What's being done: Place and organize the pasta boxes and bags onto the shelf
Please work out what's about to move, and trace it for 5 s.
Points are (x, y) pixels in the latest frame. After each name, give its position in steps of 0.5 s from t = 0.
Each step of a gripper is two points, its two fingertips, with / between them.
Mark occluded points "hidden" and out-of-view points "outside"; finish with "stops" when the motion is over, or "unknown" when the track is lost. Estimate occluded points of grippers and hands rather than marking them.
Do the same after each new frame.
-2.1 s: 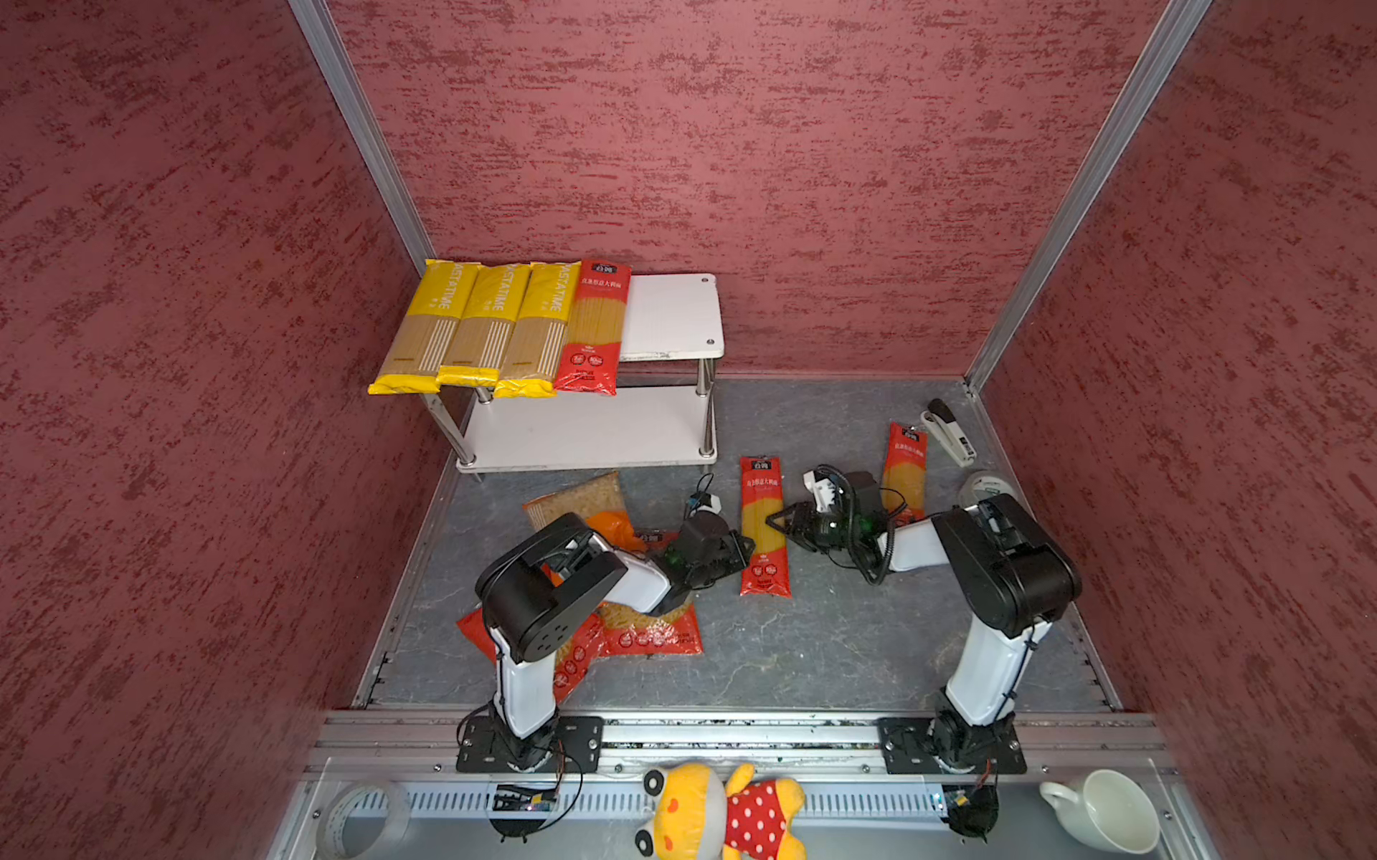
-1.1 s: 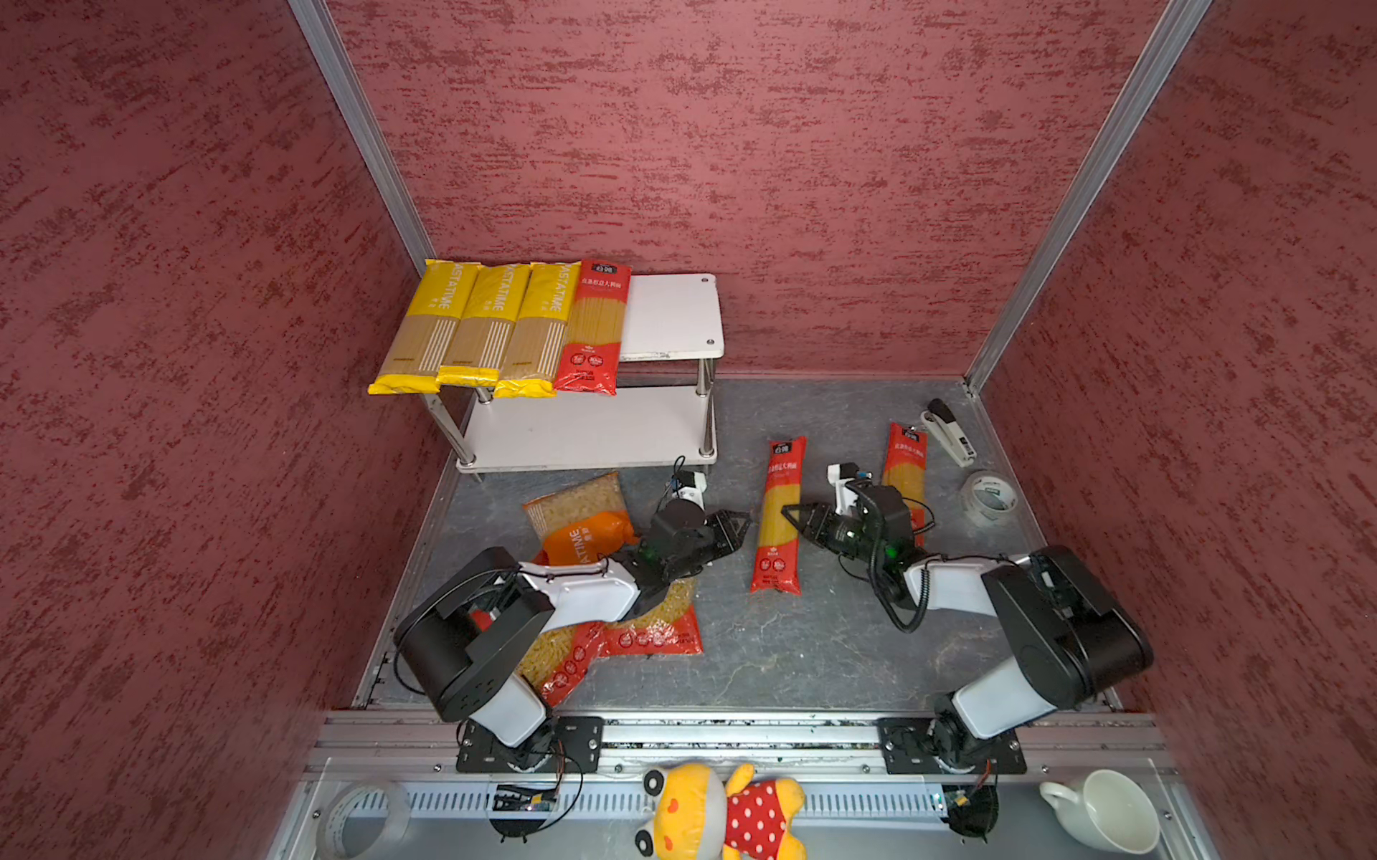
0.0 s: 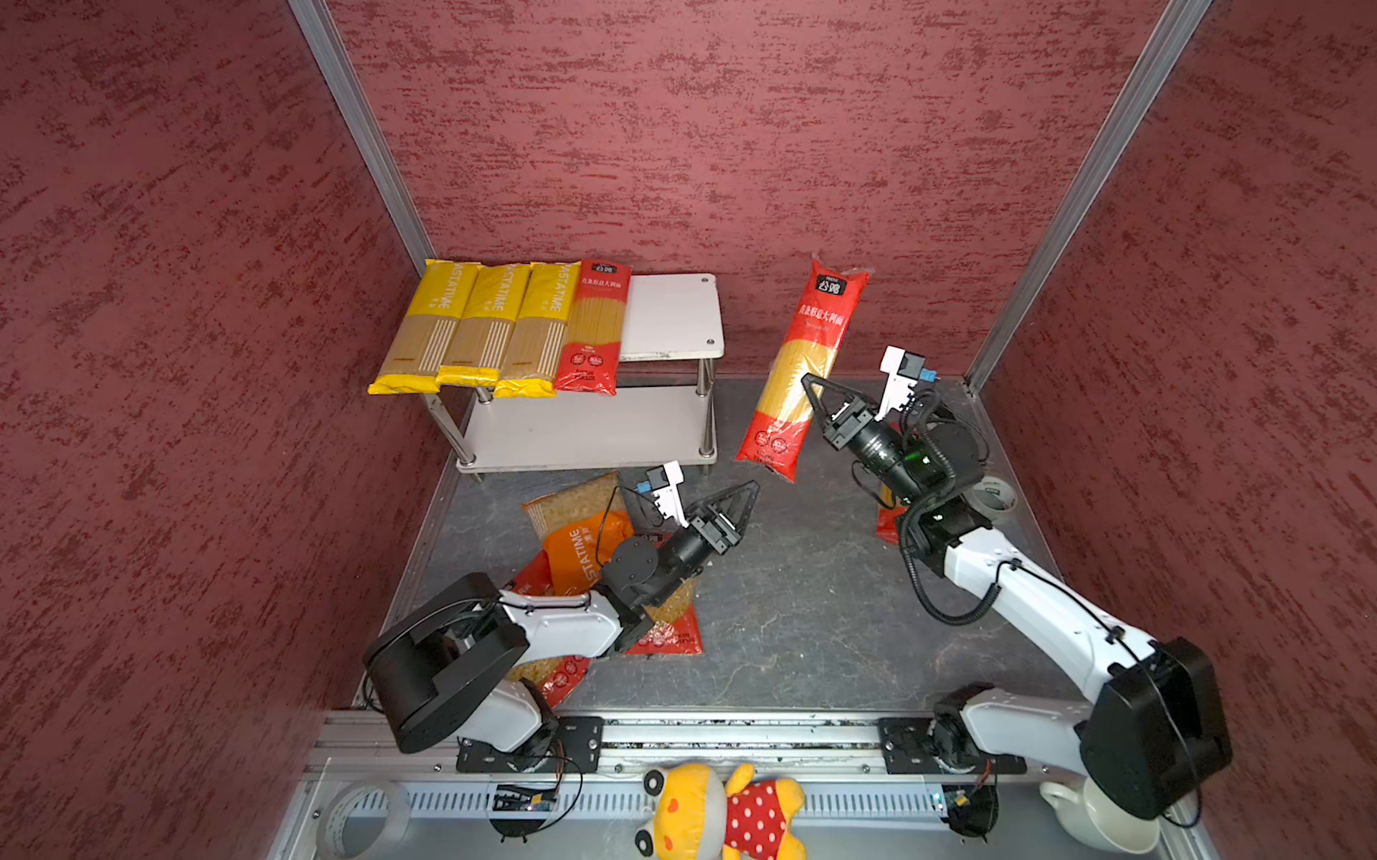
red spaghetti bag: (803, 370) (783, 374) (763, 378) (758, 378) (750, 378) (716, 377) (676, 350) (628, 322) (646, 320) stops
robot's left gripper: (742, 488)/(757, 486) (746, 462)/(759, 466) (725, 444)/(733, 444) (725, 442)/(729, 442) (719, 438)/(722, 437) (698, 426)/(701, 425) (663, 403)/(666, 401) (625, 367)/(628, 360) (634, 358)/(636, 350) stops
robot's right gripper: (805, 376)/(806, 376) (779, 380)/(780, 380) (767, 379)/(767, 380) (762, 382)/(762, 382) (762, 381)/(762, 382) (763, 378)/(763, 381) (768, 382)/(767, 383) (773, 393)/(773, 394) stops

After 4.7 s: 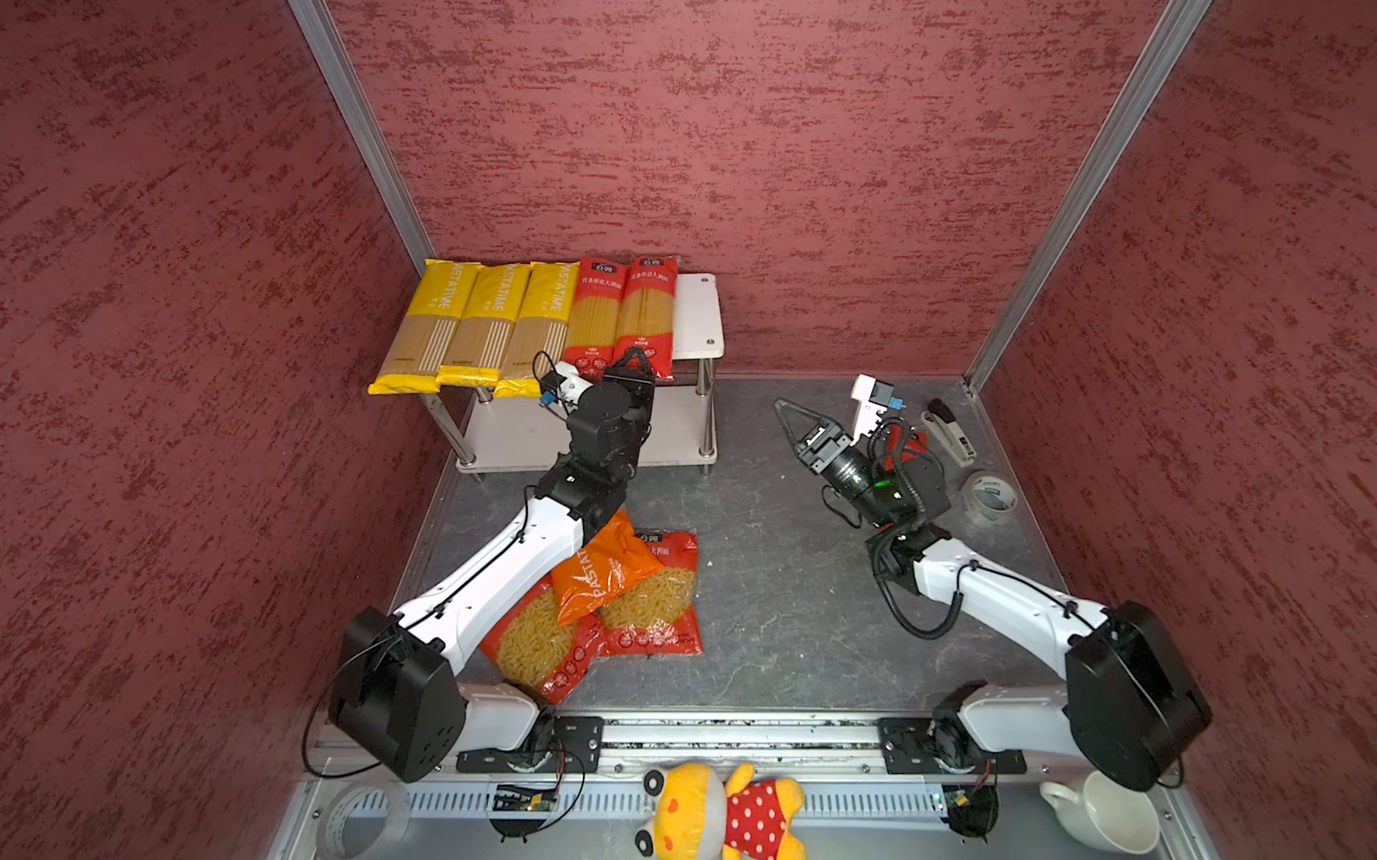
red spaghetti bag: (904, 482) (904, 482) (904, 482) (904, 482) (904, 482) (902, 482) (887, 489) (852, 512) (827, 529) (826, 528) (816, 525)
robot's left gripper: (636, 357)/(636, 349) (632, 382)/(632, 353) (650, 434)/(656, 407) (668, 457)/(679, 434) (704, 498)/(728, 480) (738, 507)/(763, 493) (739, 507)/(764, 494) (730, 508)/(755, 494) (735, 507)/(762, 496) (763, 526)/(793, 523) (762, 539)/(791, 536)
robot's right gripper: (776, 402)/(777, 403) (776, 403)/(777, 404) (775, 406)/(777, 407) (772, 410)/(774, 412) (828, 453)/(840, 463) (885, 499)/(905, 513) (863, 503)/(880, 514) (778, 535)/(794, 541) (831, 501)/(848, 513) (850, 523)/(864, 540) (830, 501)/(837, 508)

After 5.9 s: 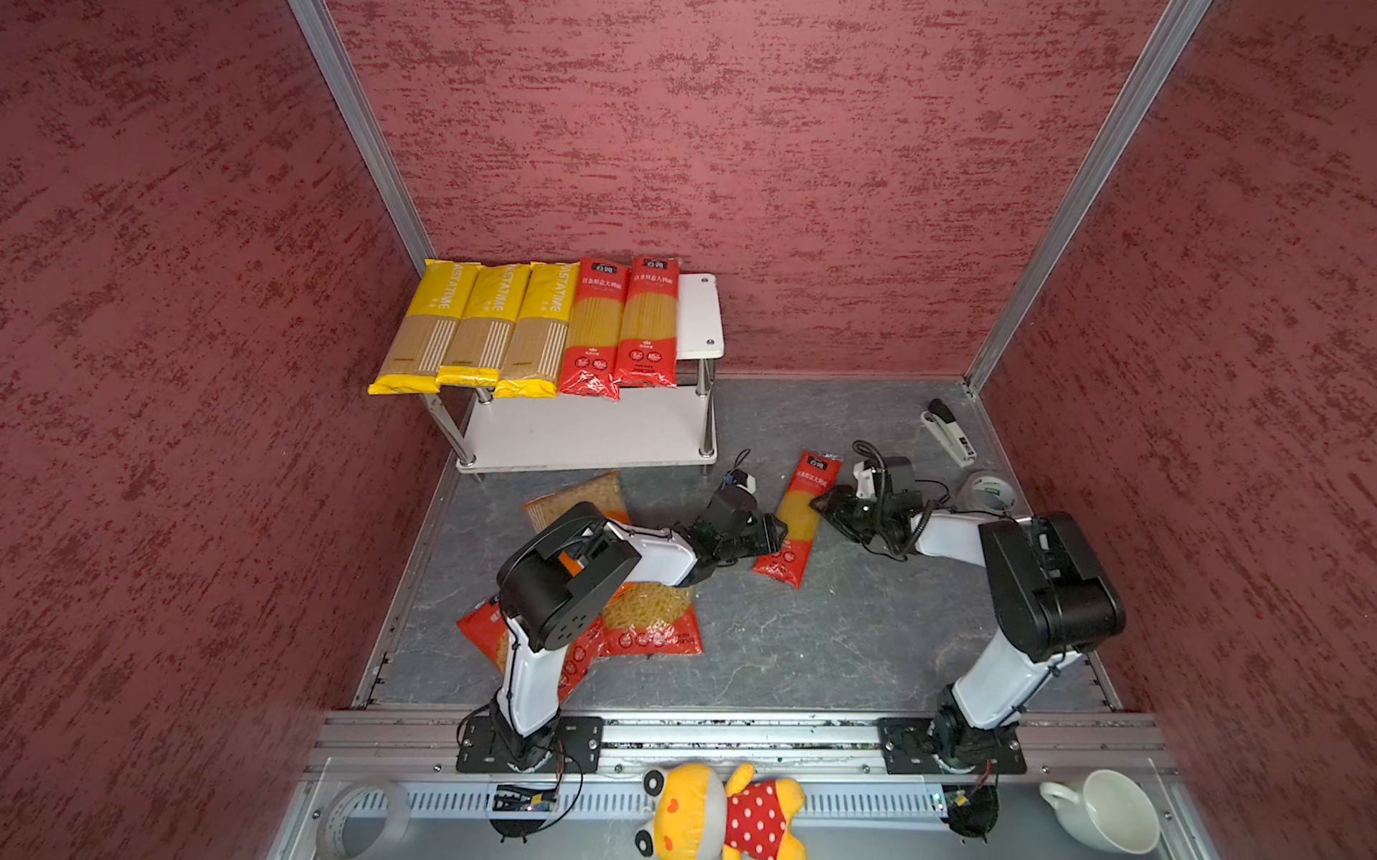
red spaghetti bag: (798, 518) (806, 499) (814, 479) (822, 460) (839, 361) (794, 338) (772, 330) (744, 312) (714, 306) (699, 307) (697, 308)
robot's left gripper: (765, 532)/(787, 529) (772, 535)/(785, 533) (772, 516)/(787, 513) (762, 493)/(783, 491) (755, 488)/(776, 489) (759, 451)/(775, 457) (737, 427)/(749, 428) (719, 416)/(727, 413) (720, 433)/(730, 428) (710, 448)/(723, 445) (709, 453)/(724, 449)
robot's right gripper: (810, 505)/(825, 518) (801, 506)/(805, 510) (807, 499)/(808, 501) (828, 448)/(829, 449) (842, 356)/(844, 356) (803, 336)/(803, 336) (790, 335)/(790, 335) (760, 297)/(760, 298) (714, 278)/(715, 280) stops

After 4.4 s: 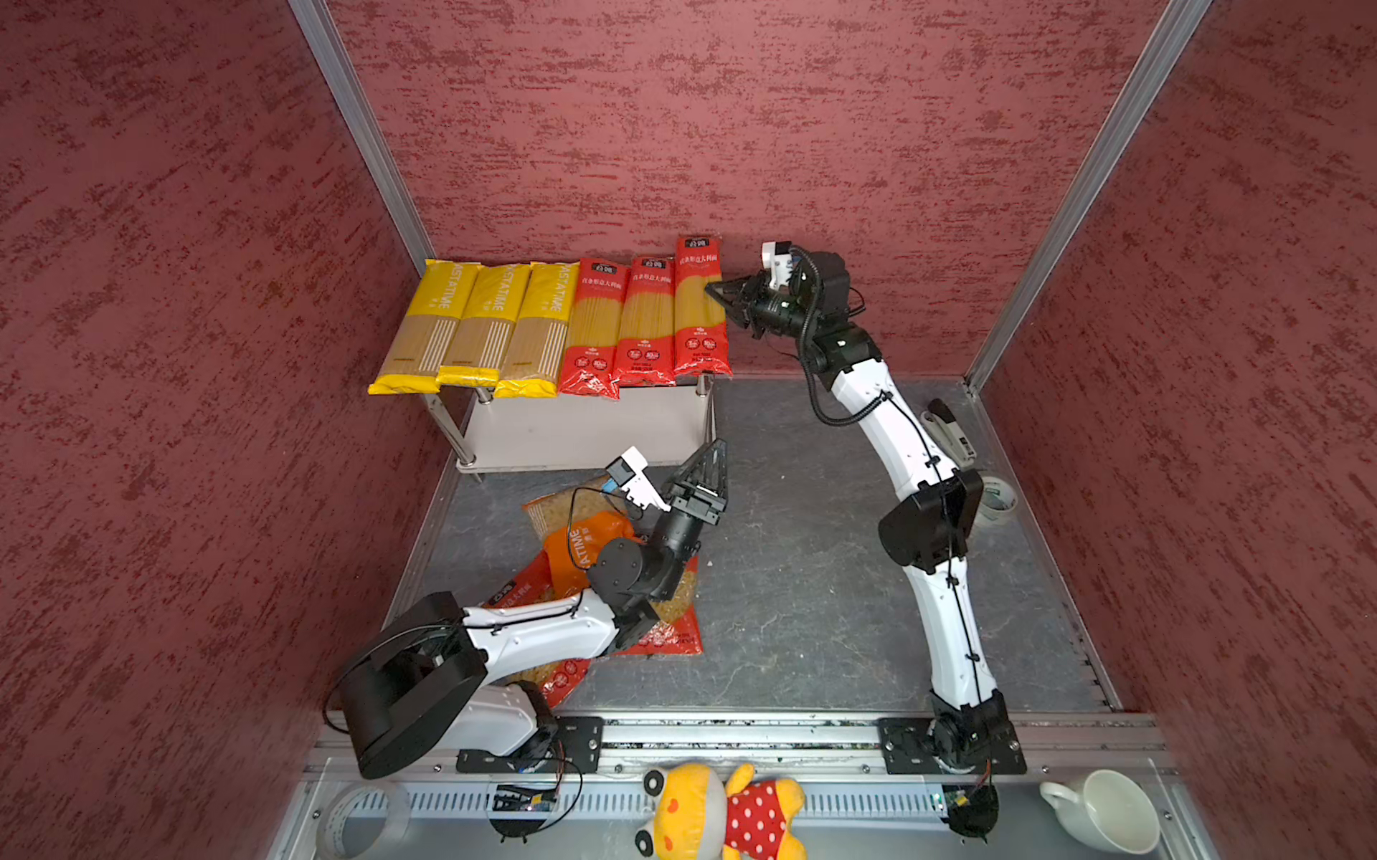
robot's left gripper: (710, 445)/(723, 442) (710, 453)/(724, 449) (709, 455)/(725, 451) (710, 457)/(726, 454) (710, 457)/(727, 454) (710, 459)/(728, 456) (707, 468)/(729, 466) (696, 485)/(726, 483) (621, 524)/(655, 514) (551, 569)/(586, 545) (541, 599)/(573, 568)
robot's right gripper: (713, 284)/(714, 286) (708, 286)/(709, 288) (707, 289)/(713, 297) (713, 300)/(720, 308) (710, 303)/(714, 307) (703, 300)/(715, 310) (716, 326)/(729, 337) (759, 357)/(769, 369) (744, 495)/(757, 508) (687, 546)/(704, 553) (655, 547)/(672, 552)

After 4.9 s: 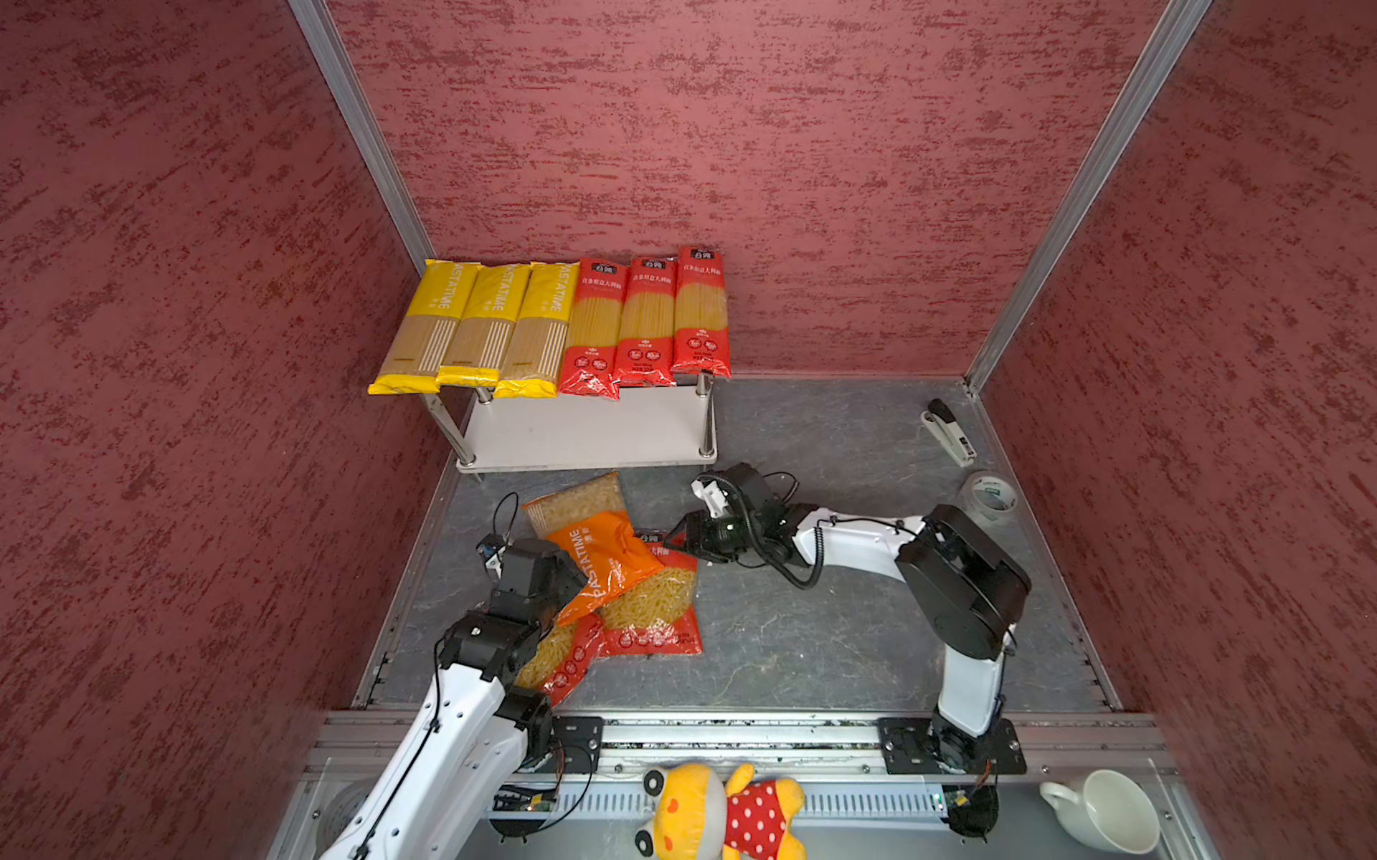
orange pasta bag: (592, 544) (592, 544) (592, 544) (617, 561) (628, 561) (627, 563) (625, 560) (624, 561) (621, 544) (614, 503) (608, 483)
robot's left gripper: (540, 594)/(572, 563) (548, 605)/(576, 574) (546, 602)/(574, 572) (541, 586)/(570, 556) (557, 585)/(587, 557) (579, 582)/(607, 558) (594, 575)/(608, 562) (598, 563)/(603, 558) (594, 547)/(599, 543) (581, 497)/(588, 495) (572, 478)/(579, 475)
robot's right gripper: (663, 545)/(680, 550) (635, 553)/(649, 557) (635, 561)/(637, 562) (664, 568)/(666, 569) (675, 556)/(685, 562) (654, 533)/(669, 540) (641, 544)/(646, 546) (645, 545)/(645, 545) (641, 521)/(641, 521) (636, 478)/(636, 478) (626, 460)/(626, 460)

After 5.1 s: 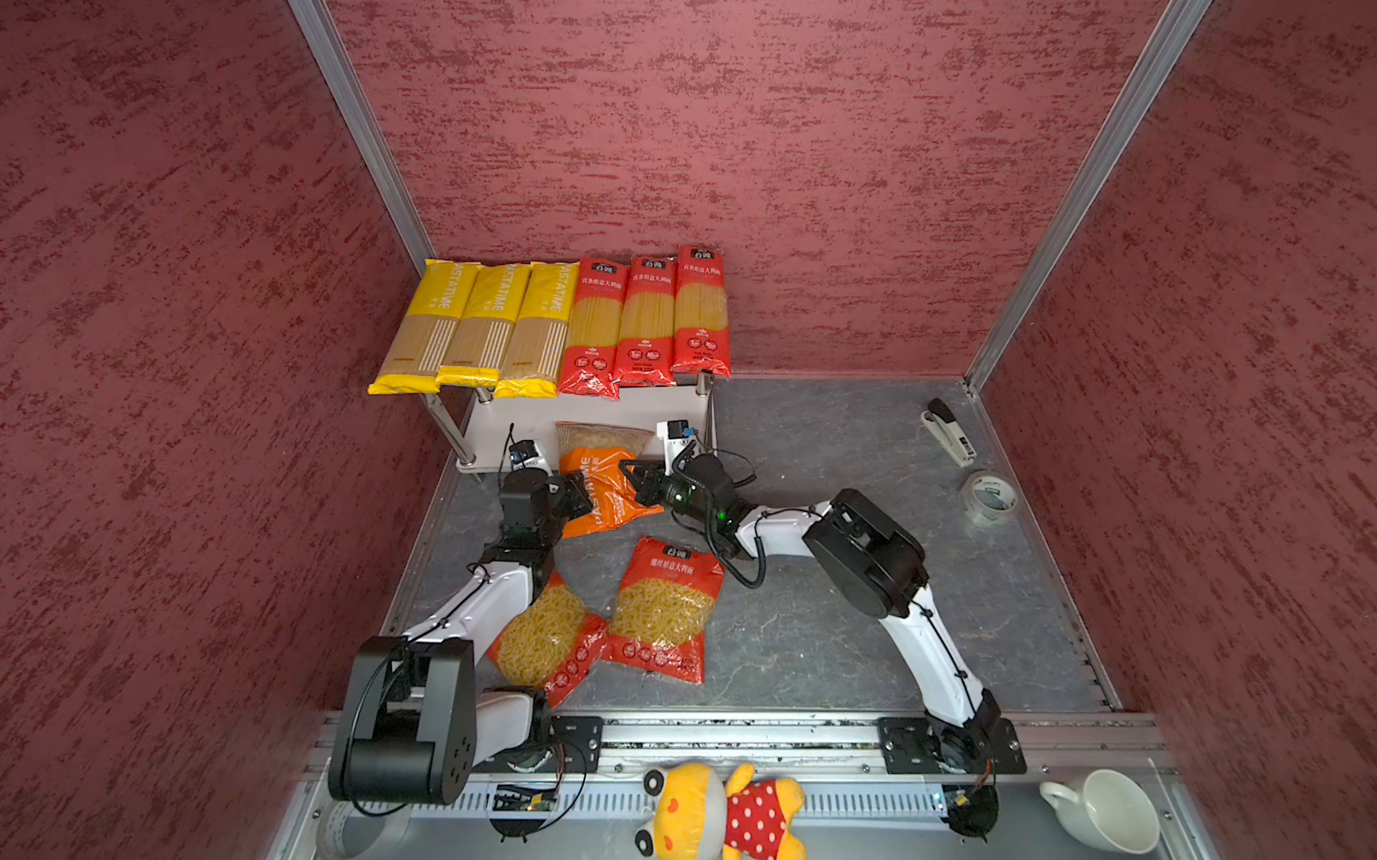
orange pasta bag: (607, 477) (605, 477) (599, 459) (589, 441) (590, 445) (591, 445) (592, 445) (590, 438) (558, 431) (535, 429) (521, 421)
robot's left gripper: (572, 477)/(579, 473) (538, 493)/(560, 477) (519, 526)/(537, 497) (534, 533)/(544, 502) (547, 517)/(556, 486) (564, 508)/(575, 478) (582, 485)/(588, 461) (579, 465)/(580, 462) (543, 448)/(545, 445) (515, 467)/(517, 464) (511, 451)/(512, 447)
robot's right gripper: (626, 459)/(626, 459) (627, 455)/(627, 455) (621, 431)/(621, 431) (613, 420)/(616, 423) (620, 440)/(632, 449) (632, 463)/(645, 472) (673, 489)/(687, 496) (689, 505)/(703, 513) stops

